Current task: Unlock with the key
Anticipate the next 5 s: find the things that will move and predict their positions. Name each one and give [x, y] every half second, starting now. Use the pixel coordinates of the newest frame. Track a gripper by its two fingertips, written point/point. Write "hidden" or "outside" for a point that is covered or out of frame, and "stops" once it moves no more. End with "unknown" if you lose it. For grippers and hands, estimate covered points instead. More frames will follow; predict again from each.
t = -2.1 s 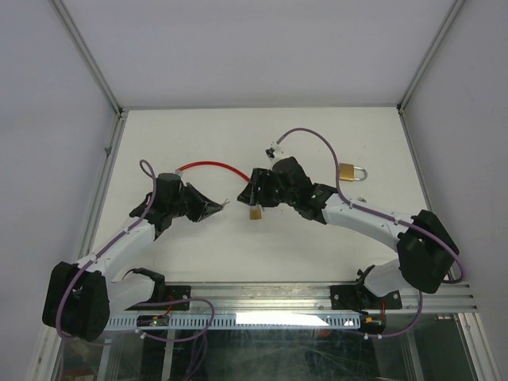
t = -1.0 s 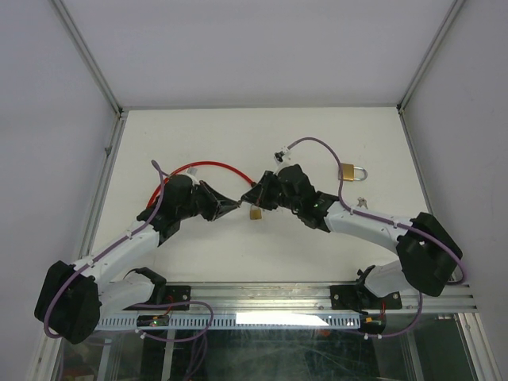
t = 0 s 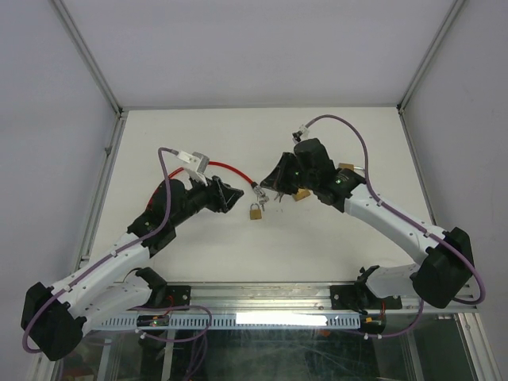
small silver keys: [261, 187] [265, 188] [267, 191] [267, 191] [267, 191] [265, 195] [259, 203] [243, 211] [236, 219] [232, 222] [229, 225]
robot's left gripper: [230, 186]/[242, 191] [253, 187]/[263, 202] [260, 182]/[266, 191] [262, 185]/[267, 194] [265, 188]/[269, 194] [266, 191]/[267, 192] [259, 200]/[259, 200] [241, 207]/[241, 208] [234, 216]/[234, 216] [227, 221]/[227, 221] [227, 223]/[227, 223]
robot's right gripper: [262, 184]/[262, 184] [267, 185]/[267, 185] [269, 188]/[269, 188] [270, 187]/[270, 187] [270, 187]/[270, 187] [270, 187]/[270, 187] [263, 182]/[273, 187] [256, 181]/[277, 186] [247, 196]/[271, 198] [250, 209]/[270, 209] [249, 213]/[264, 212]

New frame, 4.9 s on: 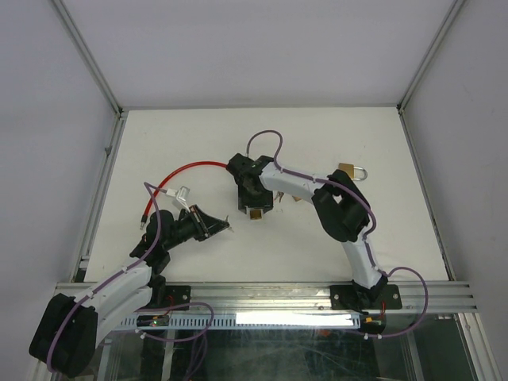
small brass padlock: [256, 212] [254, 211] [248, 202] [240, 191] [239, 193] [238, 196] [237, 196] [236, 196] [235, 196] [240, 199] [245, 199]
small silver keys: [229, 225] [230, 227] [234, 226] [236, 220] [235, 216] [234, 213] [234, 213] [234, 211] [234, 209] [240, 209] [244, 210]
robot's left gripper: [227, 223]/[227, 222] [228, 226]/[228, 226] [233, 224]/[233, 224] [234, 219]/[234, 219] [234, 215]/[234, 215] [233, 212]/[233, 212] [233, 211]/[234, 211] [233, 210]/[233, 209] [233, 207]/[233, 207] [237, 206]/[238, 206] [243, 207]/[243, 207]
robot's right gripper: [248, 211]/[264, 211] [252, 213]/[261, 213] [244, 200]/[254, 201] [236, 191]/[246, 194] [235, 196]/[244, 199] [233, 195]/[242, 199] [233, 195]/[242, 199] [232, 195]/[241, 199] [229, 197]/[238, 200] [234, 197]/[243, 200] [240, 198]/[249, 202]

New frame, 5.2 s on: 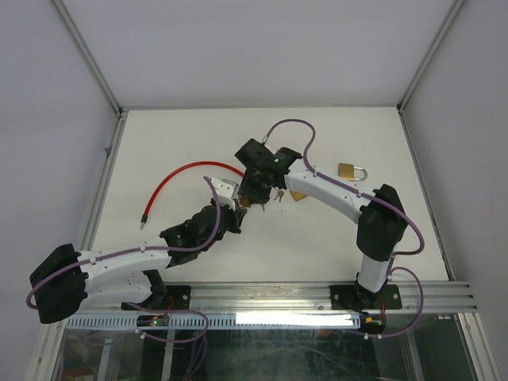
small brass padlock: [247, 199] [249, 205] [245, 217] [238, 216] [243, 215] [245, 214] [239, 214] [241, 211] [245, 209] [244, 215] [244, 216]
small silver keys: [245, 210] [247, 215] [249, 228] [244, 227] [248, 226] [250, 225] [243, 225] [246, 223] [251, 222] [250, 228] [252, 229]
robot's left gripper: [244, 207]/[245, 207] [226, 197]/[240, 200] [217, 193]/[231, 192] [232, 193]/[240, 191] [237, 202]/[241, 199] [238, 206]/[241, 203] [237, 199]/[241, 196] [237, 200]/[238, 198] [237, 207]/[239, 204] [225, 221]/[232, 215] [197, 214]/[215, 203]
robot's right gripper: [241, 199]/[251, 202] [244, 203]/[253, 205] [242, 221]/[251, 219] [233, 219]/[241, 216] [237, 215]/[245, 213] [243, 214]/[250, 212] [234, 215]/[240, 213] [238, 210]/[245, 210] [242, 210]/[250, 209] [242, 217]/[250, 216] [242, 215]/[251, 213]

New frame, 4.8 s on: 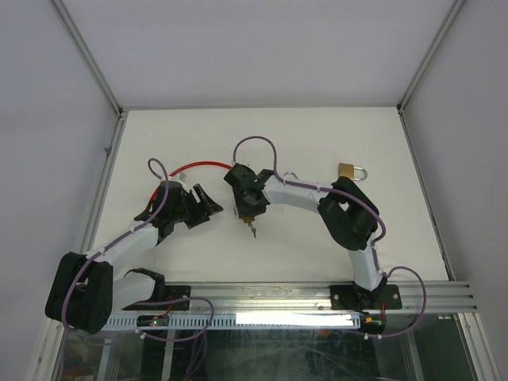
long-shackle brass padlock: [298, 189] [298, 189] [298, 189] [298, 189] [298, 189] [295, 196] [286, 217] stops
robot's left gripper: [208, 217]/[221, 208] [189, 219]/[210, 205] [186, 215]/[209, 204] [192, 213]/[213, 204] [199, 210]/[219, 203] [203, 208]/[222, 201] [205, 211]/[224, 204] stops
robot's right gripper: [244, 216]/[253, 214] [237, 215]/[257, 211] [259, 193]/[285, 189] [292, 182]/[316, 182] [291, 192]/[314, 190] [290, 202]/[305, 201] [280, 226]/[296, 225] [269, 217]/[292, 212] [278, 192]/[294, 188] [277, 194]/[288, 191] [282, 188]/[282, 188]

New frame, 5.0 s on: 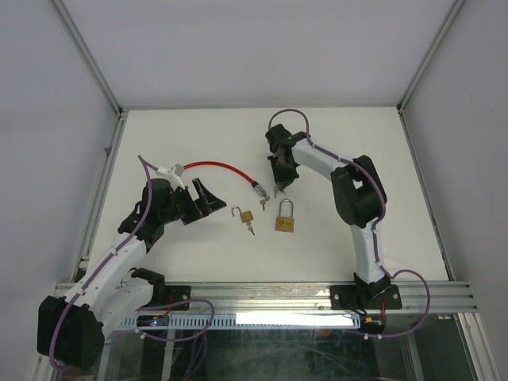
larger silver keys on ring: [279, 190] [274, 179] [257, 183] [243, 188] [237, 192] [236, 192] [239, 191] [234, 184] [230, 177] [230, 165] [238, 167]
robot's left gripper: [207, 212]/[225, 203] [212, 201]/[226, 190] [220, 195]/[226, 177] [226, 195]/[228, 173] [233, 197]/[234, 173] [233, 190]/[233, 176] [233, 186]/[232, 179] [231, 182]/[231, 181] [224, 169]/[225, 169] [230, 156]/[231, 156] [235, 156]/[236, 156]
robot's right gripper: [281, 188]/[281, 188] [275, 175]/[275, 175] [257, 177]/[257, 177] [241, 184]/[241, 184] [234, 186]/[234, 186] [233, 185]/[233, 185] [239, 187]/[239, 187] [240, 188]/[240, 188] [239, 181]/[250, 179] [250, 187]/[268, 170] [236, 178]/[251, 159]

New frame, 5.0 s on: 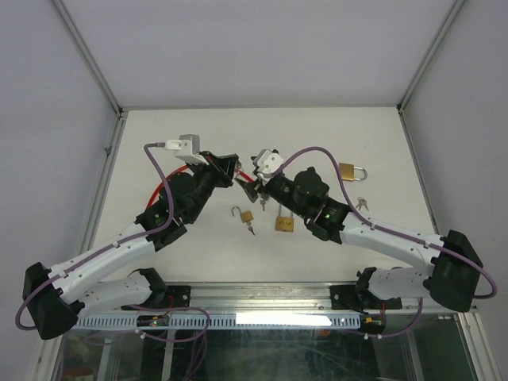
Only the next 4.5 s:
larger silver keys on ring: [238, 167] [240, 166] [245, 165] [255, 164] [256, 185] [255, 186] [257, 189] [257, 190] [257, 189] [264, 184]
robot's left gripper: [236, 155]/[236, 155] [237, 155]/[238, 155] [238, 154]/[239, 153] [230, 155]/[242, 151] [239, 163]/[247, 165] [251, 170]/[255, 172] [256, 173]/[256, 173] [255, 173]/[255, 173] [258, 174]/[258, 174] [254, 172]/[258, 174]
robot's right gripper: [236, 176]/[250, 158] [236, 165]/[245, 155] [239, 163]/[241, 161] [252, 166]/[252, 166] [253, 183]/[253, 183] [251, 184]/[251, 184] [253, 187]/[253, 185] [254, 189]/[257, 182] [254, 184]/[254, 184] [260, 181]/[260, 181]

